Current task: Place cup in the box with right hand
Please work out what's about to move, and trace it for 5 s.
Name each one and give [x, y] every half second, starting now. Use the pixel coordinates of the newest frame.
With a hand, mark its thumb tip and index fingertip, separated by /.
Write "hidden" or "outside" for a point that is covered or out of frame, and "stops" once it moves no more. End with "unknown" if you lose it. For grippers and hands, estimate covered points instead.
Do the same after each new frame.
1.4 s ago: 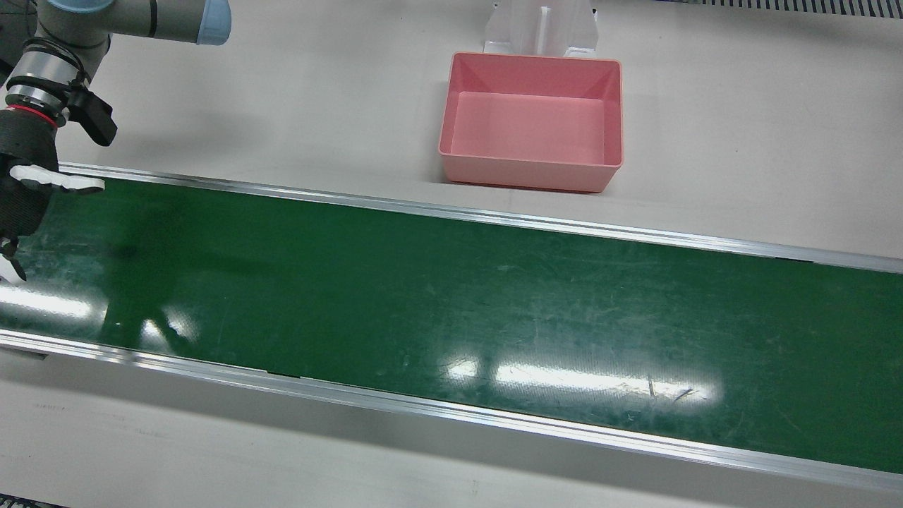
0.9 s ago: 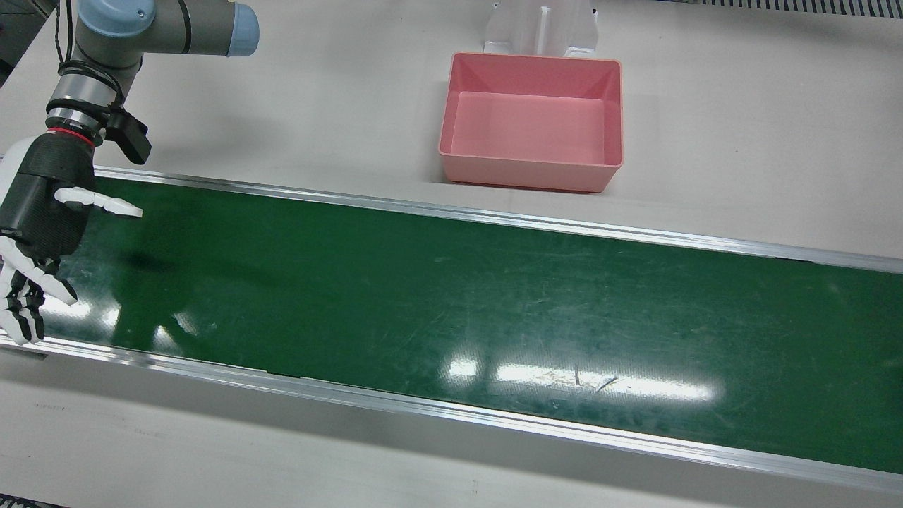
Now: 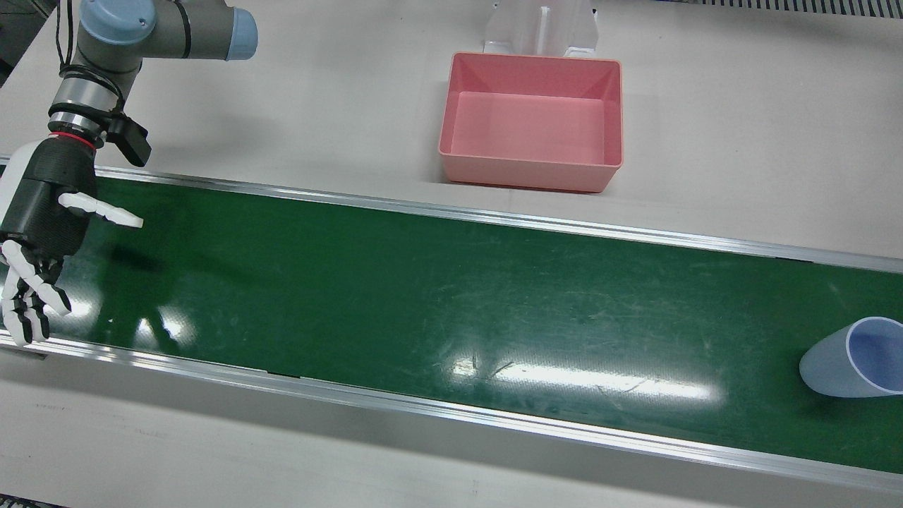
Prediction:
light blue plastic cup: [859, 358] [773, 345] [658, 328] [554, 313] [473, 302] [402, 293] [331, 283] [265, 275] [200, 266] [149, 245] [121, 216]
five-fingered robot hand: [142, 223]/[66, 312] [155, 228]/[72, 316] [168, 213]/[90, 311] [187, 216]/[118, 313] [197, 217]/[131, 313] [203, 216]/[136, 313] [208, 215]/[142, 313] [213, 218]/[150, 314] [218, 222]/[158, 316] [190, 221]/[149, 293] [169, 211]/[151, 259]

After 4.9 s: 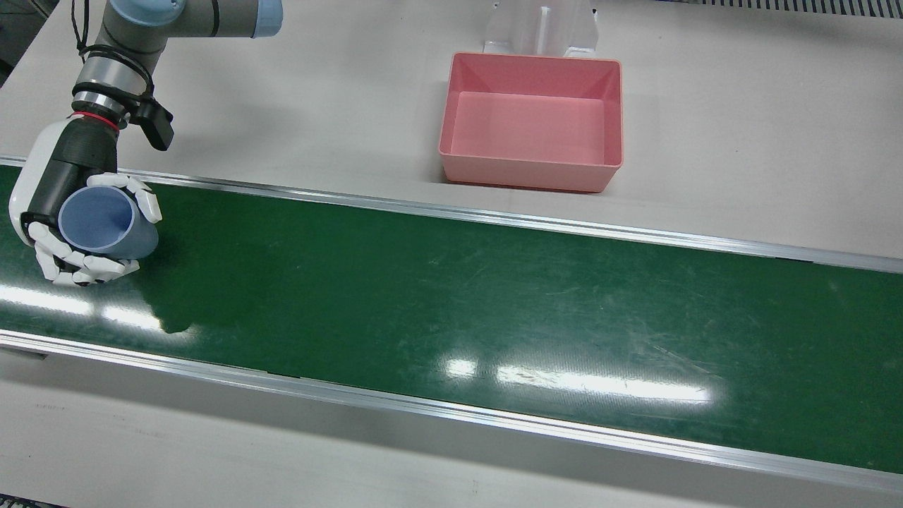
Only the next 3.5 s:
light blue plastic cup: [107, 223] [226, 161] [344, 99] [463, 37] [494, 68] [490, 107] [485, 126] [484, 128]
five-fingered robot hand: [157, 219]/[137, 267] [262, 149]/[256, 203] [367, 79]/[376, 139] [472, 10]/[495, 76] [509, 38]/[531, 98] [515, 22]/[530, 98] [429, 4]/[448, 85] [343, 0]/[370, 76]

